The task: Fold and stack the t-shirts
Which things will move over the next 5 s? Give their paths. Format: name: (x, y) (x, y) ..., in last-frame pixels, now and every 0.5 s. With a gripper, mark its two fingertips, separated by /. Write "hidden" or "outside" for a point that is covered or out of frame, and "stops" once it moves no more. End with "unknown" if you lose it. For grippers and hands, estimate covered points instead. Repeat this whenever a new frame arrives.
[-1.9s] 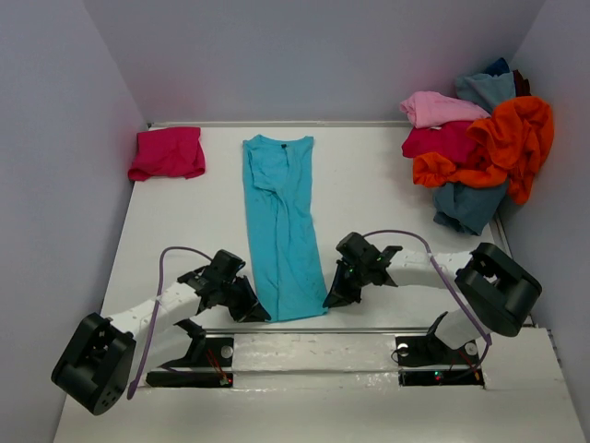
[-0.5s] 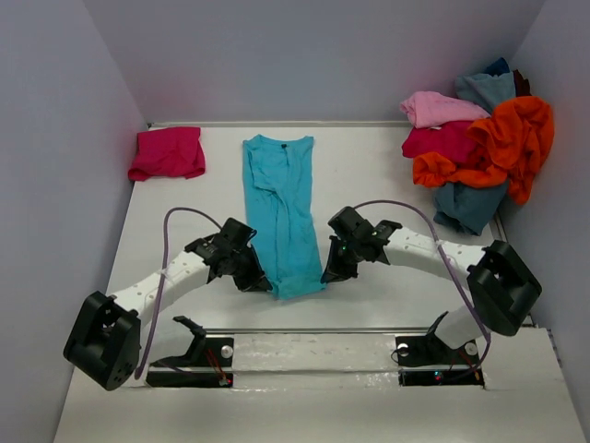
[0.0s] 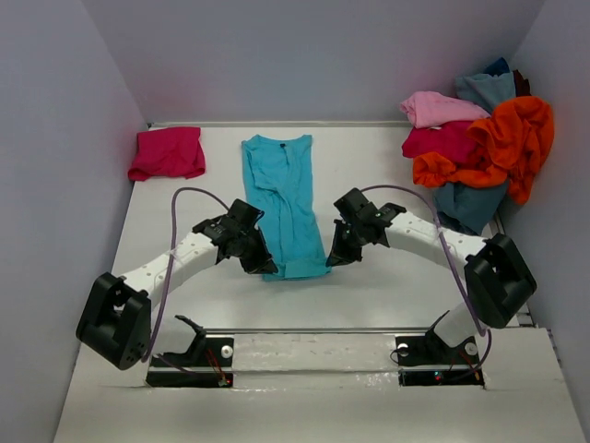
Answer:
turquoise t-shirt: (282, 209) (282, 207) (282, 204) (282, 199) (281, 193) stops
robot's left gripper: (276, 270)/(276, 270) (275, 261)/(275, 261) (274, 249)/(274, 249) (269, 228)/(269, 228) (269, 208)/(269, 208) (264, 201)/(264, 201) (262, 199)/(262, 199) (260, 200)/(260, 200) (259, 193)/(259, 193) (249, 198)/(265, 188) (248, 201)/(268, 190)
robot's right gripper: (327, 265)/(327, 265) (328, 255)/(328, 255) (323, 243)/(323, 243) (317, 214)/(317, 214) (305, 193)/(305, 193) (307, 186)/(307, 186) (307, 191)/(307, 191) (303, 188)/(303, 188) (303, 189)/(303, 189) (295, 185)/(314, 191) (303, 193)/(315, 197)

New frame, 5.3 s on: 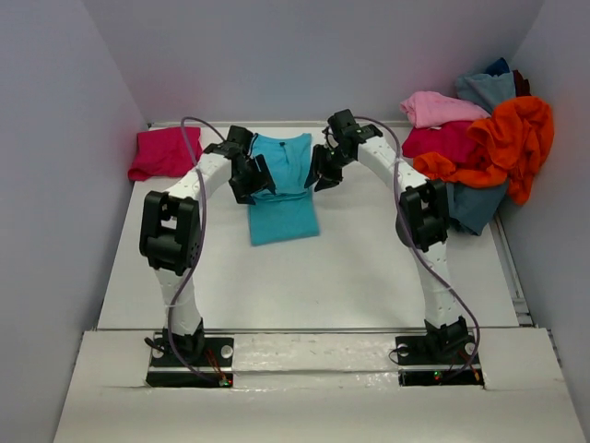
robot's left gripper: (256, 202)/(274, 193) (268, 206)/(274, 204) (271, 198)/(276, 196) (268, 188)/(272, 186) (263, 178)/(268, 176) (251, 194)/(262, 190) (251, 251)/(272, 243) (248, 247)/(269, 237) (246, 244)/(266, 232) (250, 243)/(268, 229) (253, 245)/(268, 231)
robot's right gripper: (306, 187)/(314, 190) (309, 194)/(309, 194) (305, 191)/(305, 191) (298, 189)/(305, 192) (294, 187)/(308, 192) (302, 195)/(315, 200) (314, 227)/(329, 233) (312, 231)/(328, 238) (310, 230)/(326, 237) (307, 229)/(322, 237) (303, 228)/(315, 236)

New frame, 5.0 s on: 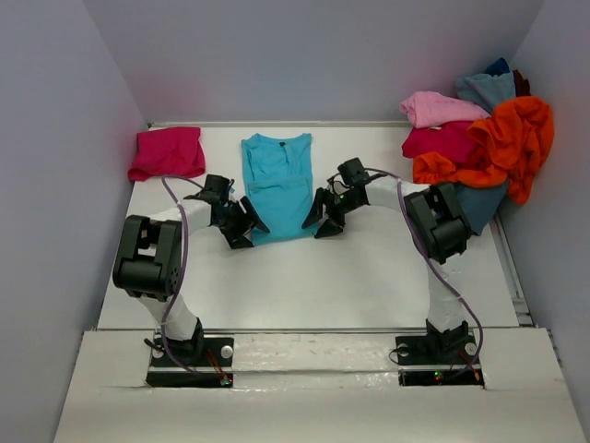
turquoise t-shirt: (280, 189) (280, 189) (279, 188) (280, 190) (283, 200) (285, 221) (287, 230) (286, 220) (285, 213) (284, 207) (285, 201)
robot's left gripper: (253, 245)/(268, 231) (256, 246)/(266, 237) (256, 241)/(261, 237) (259, 239)/(259, 239) (264, 255)/(264, 255) (265, 276)/(265, 276) (263, 282)/(263, 282) (270, 239)/(270, 239) (260, 196)/(260, 196) (258, 181)/(258, 181) (260, 176)/(260, 176)
robot's right gripper: (303, 228)/(315, 236) (304, 229)/(313, 236) (309, 231)/(313, 234) (313, 232)/(314, 232) (318, 242)/(318, 242) (321, 269)/(321, 269) (326, 277)/(326, 277) (310, 244)/(310, 244) (308, 201)/(309, 201) (310, 183)/(311, 184) (313, 172)/(313, 172)

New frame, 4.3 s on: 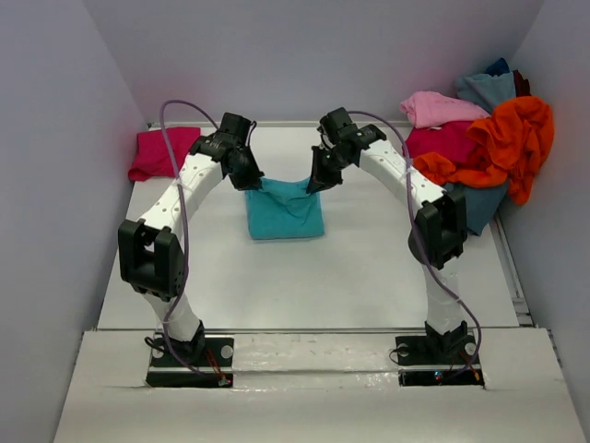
turquoise t-shirt: (284, 209) (284, 203) (285, 197) (283, 191) (279, 188) (275, 186) (275, 186) (275, 186) (276, 188) (276, 191) (286, 217)
robot's left gripper: (259, 186)/(259, 186) (259, 176)/(259, 176) (258, 175)/(258, 175) (254, 169)/(254, 169) (249, 166)/(249, 166) (232, 179)/(257, 167) (252, 185)/(278, 177) (254, 192)/(279, 184) (255, 201)/(278, 191) (256, 204)/(280, 195) (271, 232)/(297, 227)
robot's right gripper: (309, 191)/(309, 191) (311, 172)/(312, 172) (311, 171)/(311, 171) (307, 161)/(308, 161) (304, 156)/(305, 156) (295, 156)/(318, 161) (302, 186)/(322, 191) (301, 180)/(315, 184) (297, 185)/(303, 187) (298, 200)/(304, 202) (311, 223)/(316, 224)

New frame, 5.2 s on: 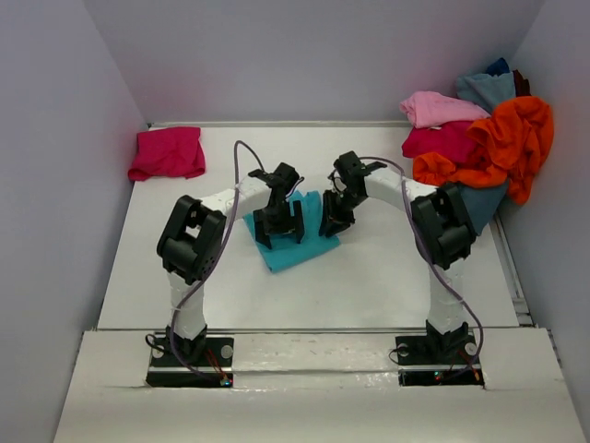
turquoise t-shirt: (291, 231) (295, 240) (293, 242) (292, 243) (293, 242) (297, 235) stops
robot's left gripper: (272, 246)/(298, 242) (264, 258)/(293, 254) (279, 235)/(306, 230) (277, 238)/(305, 234) (277, 238)/(305, 234) (276, 240)/(303, 236) stops
robot's right gripper: (320, 234)/(325, 235) (329, 232)/(336, 234) (310, 215)/(316, 217) (306, 218)/(312, 220) (310, 218)/(310, 218) (315, 211)/(315, 211) (312, 213)/(326, 217) (322, 223)/(331, 225) (321, 232)/(328, 234) (327, 234)/(327, 234) (333, 238)/(333, 238)

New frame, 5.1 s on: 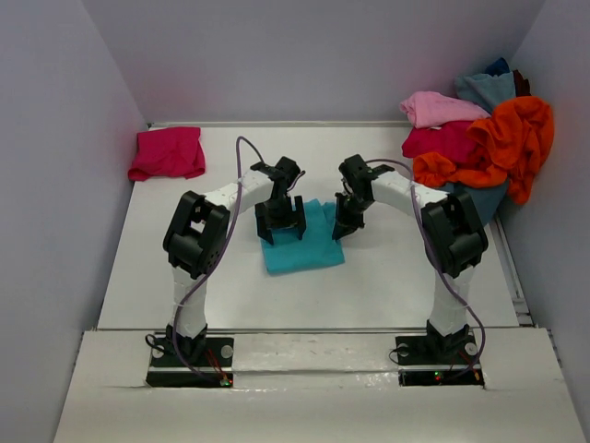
robot's left gripper: (273, 242)/(300, 238) (273, 242)/(300, 238) (274, 223)/(301, 219) (270, 216)/(297, 214) (253, 209)/(279, 206) (250, 209)/(276, 206) (257, 214)/(282, 213) (250, 239)/(277, 235) (260, 249)/(284, 238) (260, 252)/(282, 238) (255, 256)/(277, 241)
robot's right gripper: (333, 238)/(335, 238) (329, 221)/(339, 224) (313, 225)/(321, 228) (307, 239)/(315, 241) (313, 256)/(320, 258) (316, 263)/(324, 265) (315, 263)/(323, 264) (315, 263)/(323, 264) (310, 238)/(318, 239) (313, 236)/(321, 237) (305, 223)/(312, 224)

